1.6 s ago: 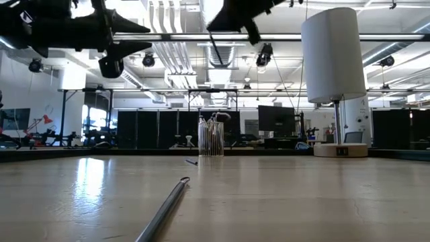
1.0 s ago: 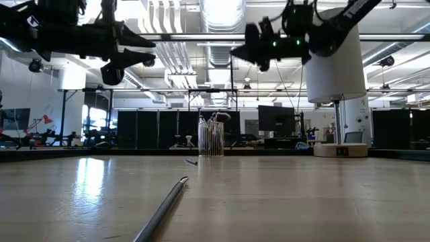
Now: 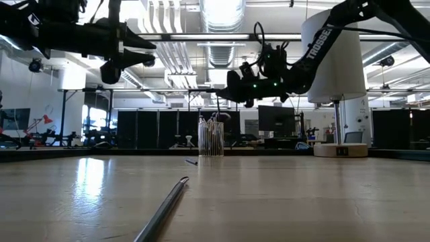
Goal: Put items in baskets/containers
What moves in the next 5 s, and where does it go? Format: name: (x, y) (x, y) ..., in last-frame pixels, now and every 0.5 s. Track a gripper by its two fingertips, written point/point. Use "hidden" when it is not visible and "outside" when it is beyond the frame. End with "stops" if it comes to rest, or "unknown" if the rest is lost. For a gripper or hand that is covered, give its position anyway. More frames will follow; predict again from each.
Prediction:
slim black makeup brush: (218, 109) (217, 121) (215, 133) stops
slim black makeup brush: (191, 162) (191, 162) (191, 162) (191, 162) (191, 162) (191, 162) (191, 162) (191, 162) (189, 161) (192, 158) (212, 152)
robot's left gripper: (154, 56)/(156, 47) (154, 56)/(156, 47) (156, 55)/(157, 46) (166, 78)/(166, 77) (187, 98)/(187, 98) (204, 105)/(204, 105) (195, 138)/(197, 137) (174, 149)/(184, 147) (177, 161)/(187, 159) (185, 161)/(186, 161) (213, 154)/(213, 154)
robot's right gripper: (215, 94)/(215, 94) (215, 93)/(218, 95) (223, 68)/(223, 68) (262, 53)/(262, 53) (278, 52)/(278, 52) (280, 55)/(280, 55) (283, 59)/(283, 59) (283, 60)/(283, 60) (282, 61)/(282, 61) (287, 90)/(287, 90) (266, 125)/(269, 132)

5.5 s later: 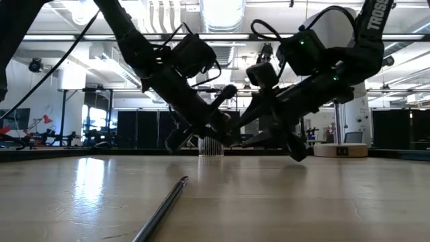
slim black makeup brush: (239, 143) (242, 139) (239, 143) (232, 116) (219, 90) (206, 101) (202, 119) (204, 130) (205, 134) stops
robot's left gripper: (228, 143)/(228, 143) (231, 134)/(231, 134) (233, 131)/(233, 131) (214, 89)/(216, 85) (168, 60)/(168, 60) (155, 63)/(155, 63) (155, 64)/(155, 64) (154, 71)/(155, 71) (149, 95)/(149, 94) (141, 99)/(142, 98) (171, 117)/(172, 116)
robot's right gripper: (232, 130)/(240, 145) (232, 137)/(239, 146) (230, 137)/(232, 139) (227, 111)/(227, 111) (213, 59)/(214, 60) (198, 85)/(198, 85) (197, 101)/(198, 101) (200, 105)/(205, 108) (221, 80)/(222, 80) (271, 88)/(271, 88) (294, 79)/(294, 79)

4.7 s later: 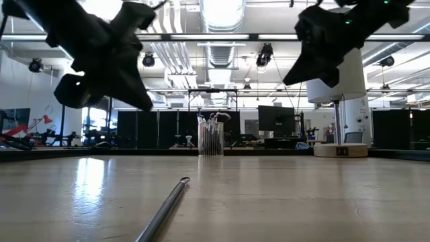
black and silver makeup brush: (162, 212) (162, 212) (162, 212) (133, 209) (153, 153) (88, 186) (65, 200) (65, 200) (70, 187) (82, 155) (131, 76)
robot's left gripper: (148, 102)/(149, 101) (175, 126)/(177, 124) (174, 146)/(199, 140) (169, 171)/(183, 168) (180, 166)/(180, 166) (198, 107)/(198, 107) (131, 117)/(145, 106) (116, 162)/(134, 155) (101, 194)/(116, 191) (108, 168)/(108, 168) (172, 50)/(172, 50)
robot's right gripper: (284, 83)/(284, 83) (297, 78)/(297, 78) (299, 81)/(299, 81) (300, 82)/(300, 82) (300, 82)/(300, 82) (302, 80)/(302, 80) (303, 80)/(303, 80) (303, 80)/(303, 80) (303, 80)/(303, 80) (303, 80)/(303, 80) (301, 76)/(301, 76)

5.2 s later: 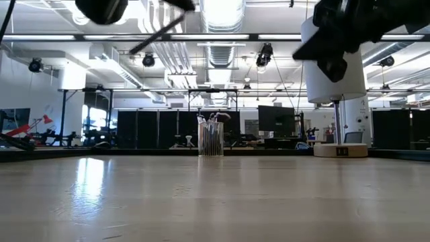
black and silver makeup brush: (160, 33) hidden hidden (212, 8) (212, 45) (212, 83) (212, 111) (210, 127) (210, 132) stops
robot's left gripper: (189, 8)/(189, 8) outside outside outside outside (170, 12)/(170, 12) (167, 22)/(167, 22) (167, 25)/(167, 25) (166, 29)/(166, 29) (162, 40)/(162, 40) (150, 56)/(150, 56)
robot's right gripper: (294, 59)/(294, 59) outside outside outside outside (208, 65)/(209, 65) (201, 96)/(202, 96) (200, 109)/(201, 109) (202, 105)/(202, 105) (204, 62)/(204, 62) (272, 51)/(272, 51)

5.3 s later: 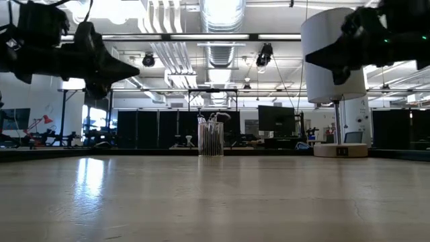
robot's left gripper: (139, 69)/(139, 69) (125, 79)/(125, 79) (116, 81)/(116, 81) (117, 85)/(117, 85) stops
robot's right gripper: (303, 59)/(303, 59) (323, 67)/(323, 67) (328, 74)/(328, 74) (326, 87)/(326, 87) (326, 91)/(326, 91) stops

